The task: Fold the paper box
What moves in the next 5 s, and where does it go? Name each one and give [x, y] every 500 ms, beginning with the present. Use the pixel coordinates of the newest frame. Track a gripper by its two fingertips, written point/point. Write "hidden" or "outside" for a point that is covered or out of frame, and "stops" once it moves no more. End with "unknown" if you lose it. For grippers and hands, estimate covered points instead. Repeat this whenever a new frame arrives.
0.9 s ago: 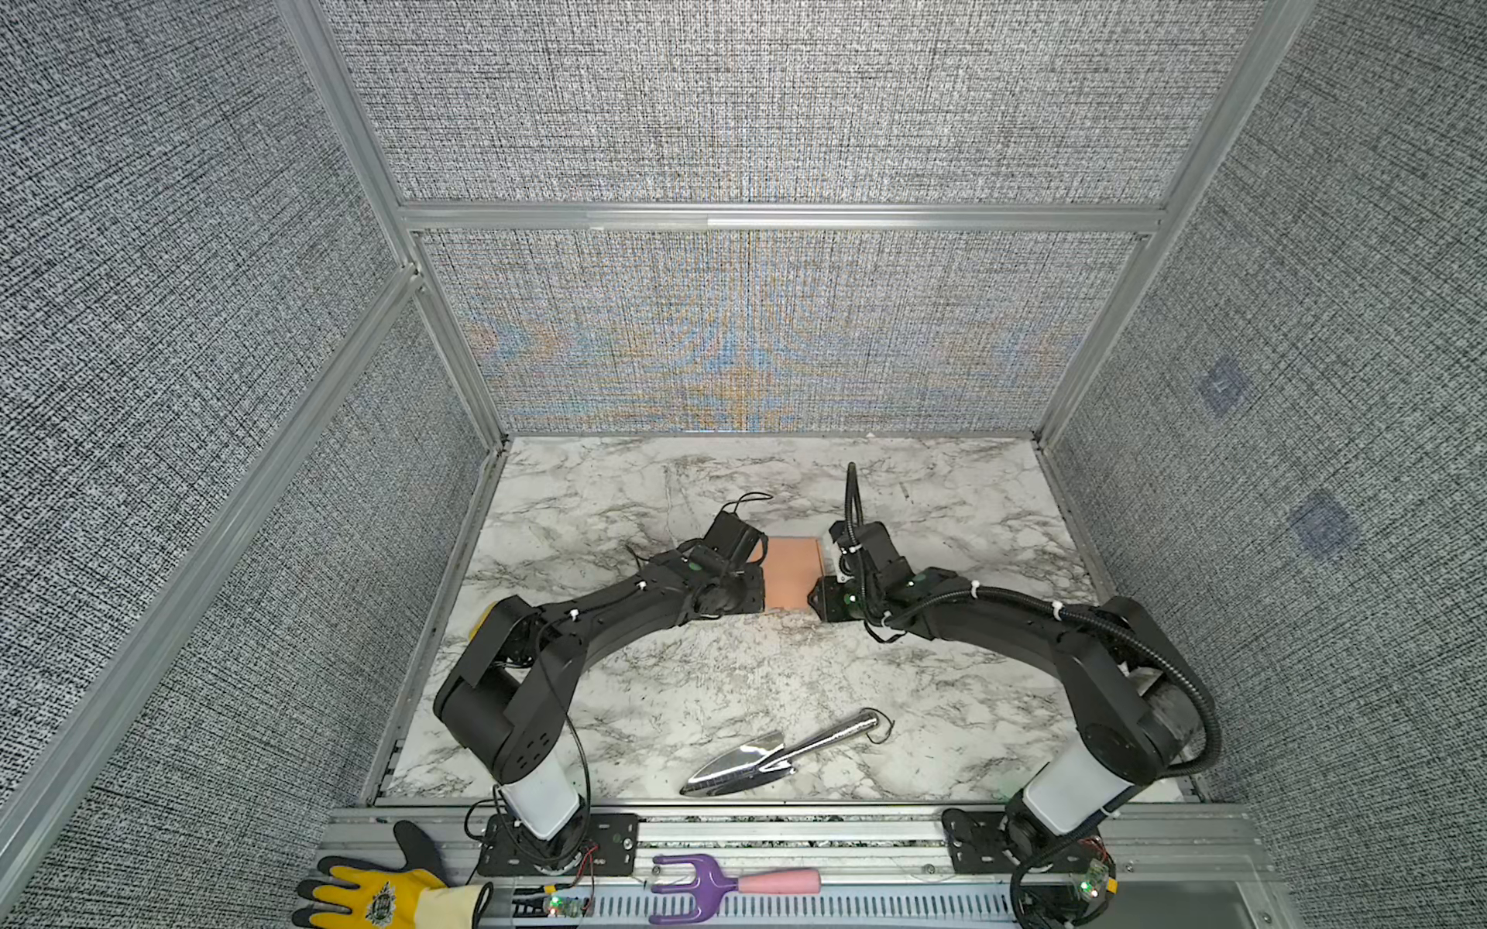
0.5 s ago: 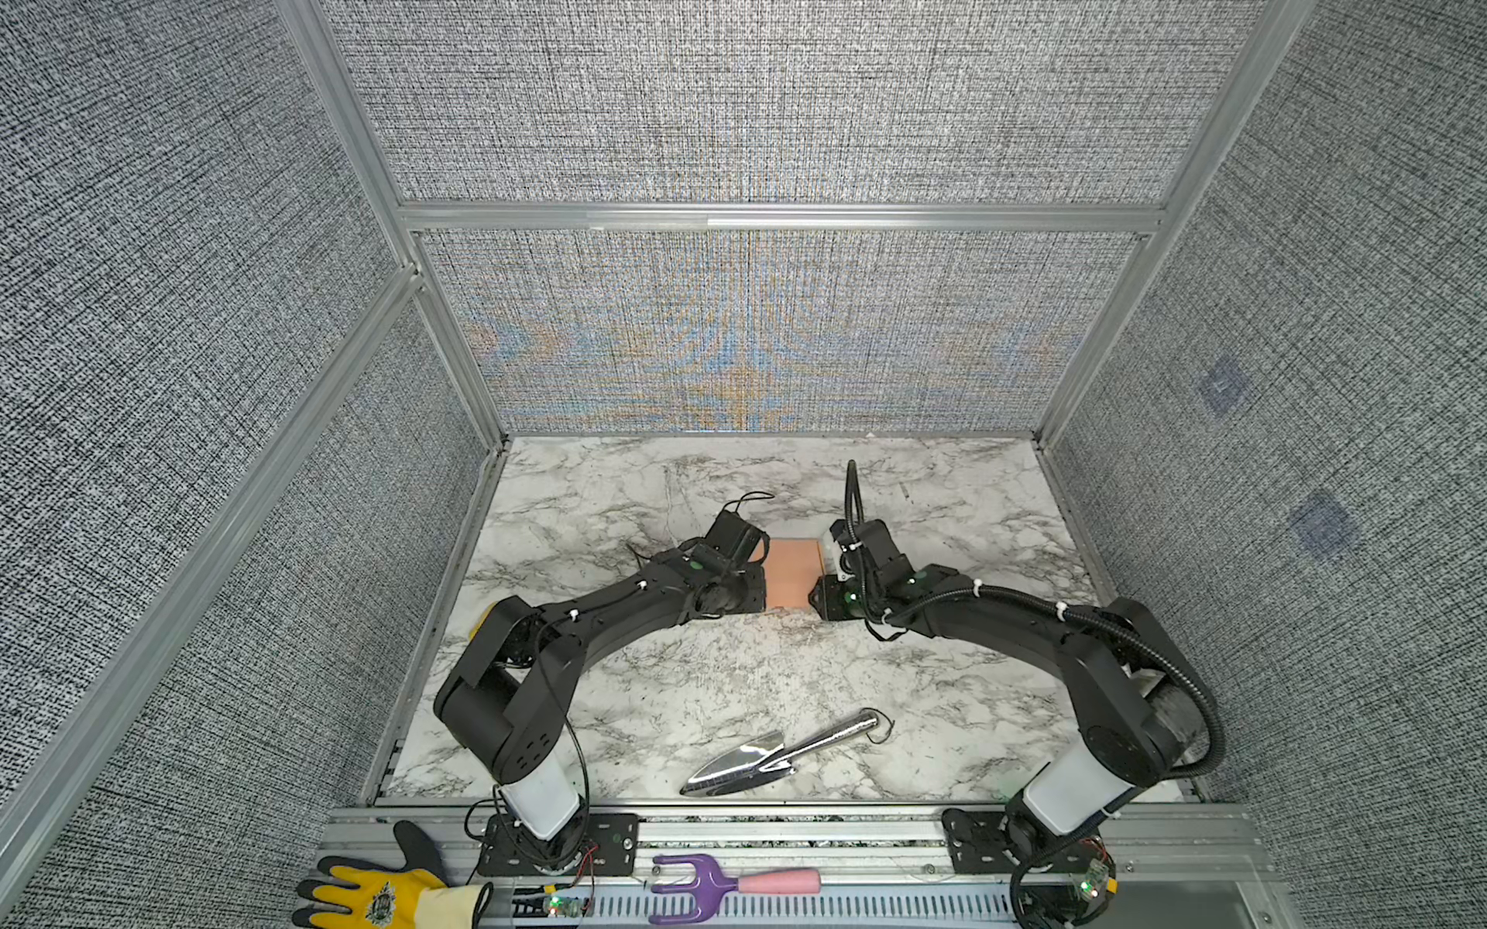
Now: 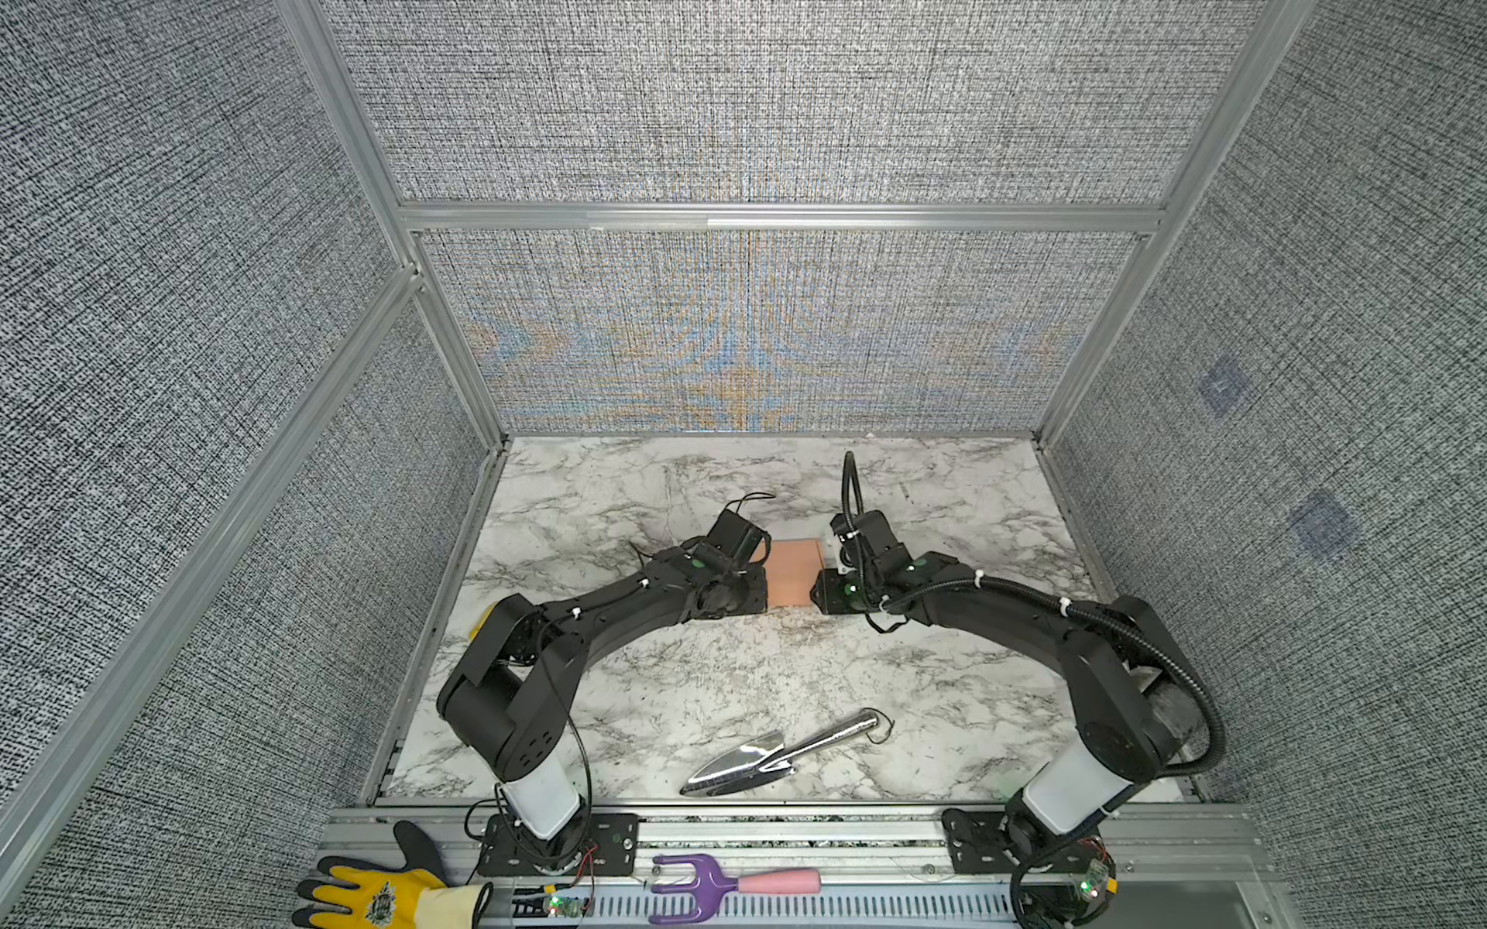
robot's left gripper: [742, 598]/[767, 596] [744, 602]/[768, 599] [741, 610]/[765, 609] [739, 616]/[763, 615] [737, 611]/[761, 611] [736, 596]/[764, 597] [759, 614]/[779, 620] [774, 614]/[793, 621] [761, 615]/[779, 620] [742, 612]/[761, 615] [746, 605]/[763, 608]
robot's right gripper: [810, 595]/[829, 594] [812, 599]/[830, 598] [810, 601]/[828, 601] [811, 604]/[828, 604] [814, 603]/[827, 602] [815, 573]/[835, 570] [798, 534]/[817, 531] [785, 521]/[803, 519] [780, 533]/[797, 531] [788, 547]/[805, 546] [793, 561]/[808, 561]

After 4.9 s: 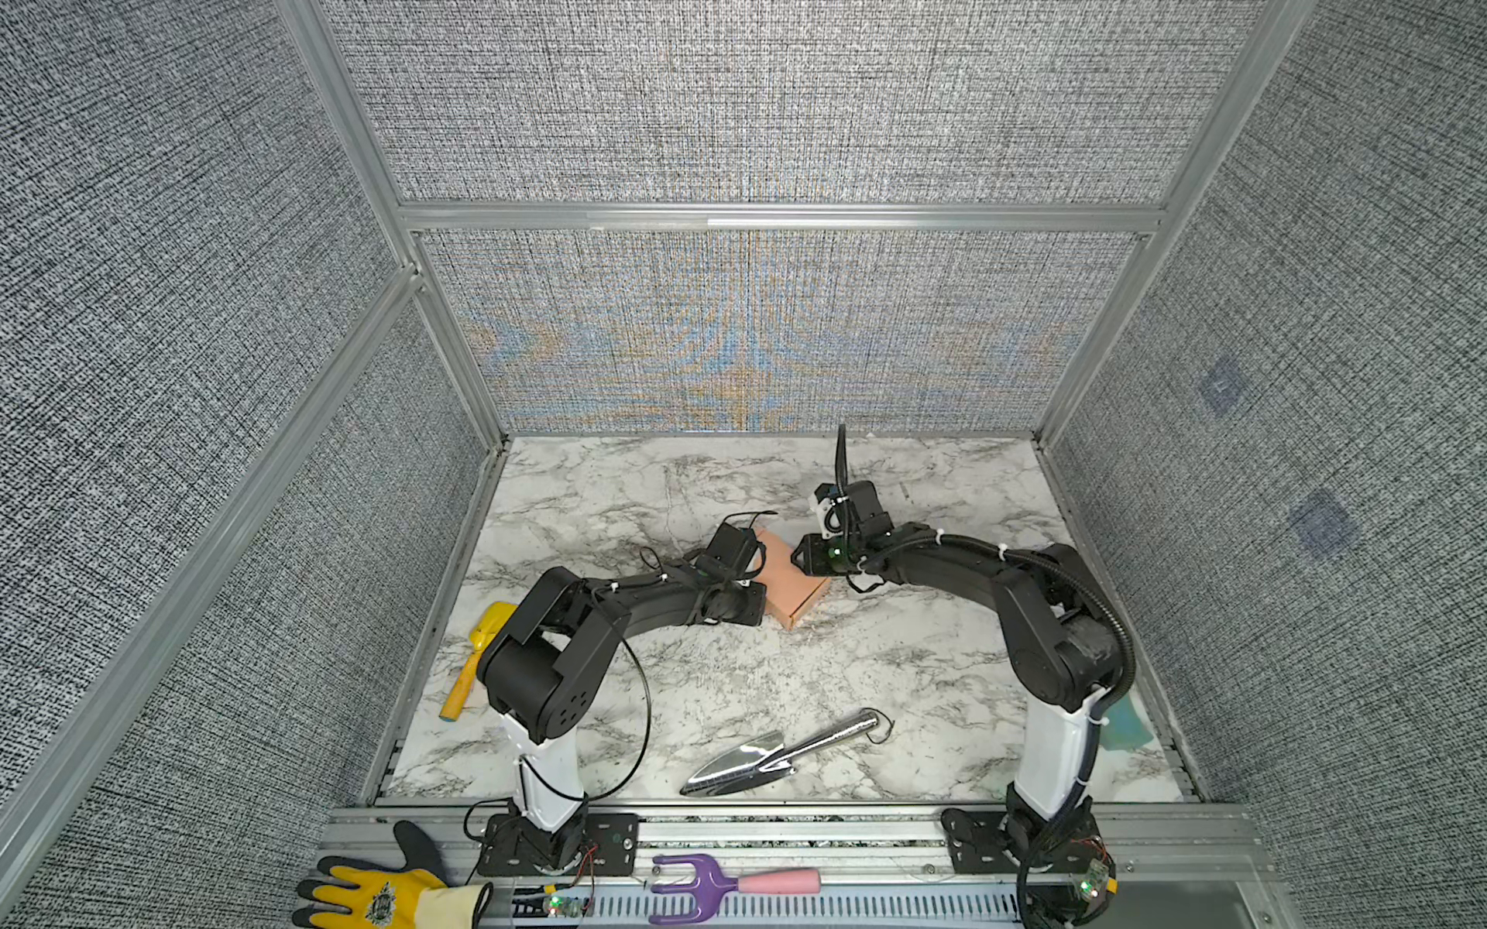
robot's left gripper: [745, 606]/[763, 608] [739, 603]/[757, 605] [729, 604]/[746, 605] [748, 600]/[764, 602] [757, 597]/[773, 599] [681, 557]/[735, 560] [565, 524]/[634, 509] [488, 570]/[548, 541] [487, 593]/[541, 566] [536, 567]/[593, 560] [536, 572]/[594, 566]
robot's right gripper: [792, 560]/[807, 560] [802, 560]/[818, 561] [817, 545]/[832, 547] [811, 554]/[826, 556] [806, 551]/[821, 553] [878, 520]/[909, 521] [967, 545]/[1027, 553] [980, 563]/[1038, 575] [980, 567]/[1037, 581] [987, 578]/[1042, 594] [980, 544]/[1035, 557]

